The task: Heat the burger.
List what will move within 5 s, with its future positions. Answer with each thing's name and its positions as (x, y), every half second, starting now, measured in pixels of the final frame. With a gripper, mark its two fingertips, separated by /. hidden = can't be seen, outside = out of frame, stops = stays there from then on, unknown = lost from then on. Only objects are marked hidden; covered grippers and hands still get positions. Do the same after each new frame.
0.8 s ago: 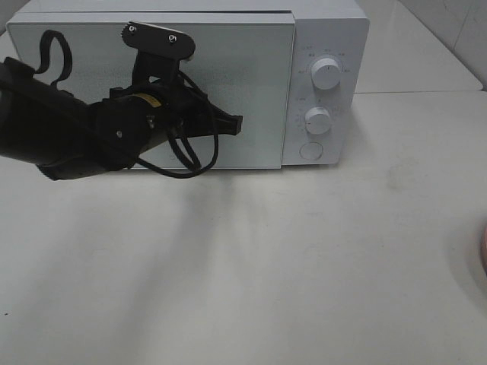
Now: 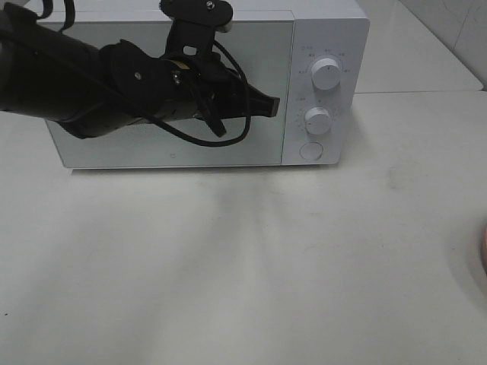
black gripper: (276, 109)/(276, 104) (287, 195)/(291, 189) (186, 243)/(193, 236) outside outside outside outside outside outside outside outside

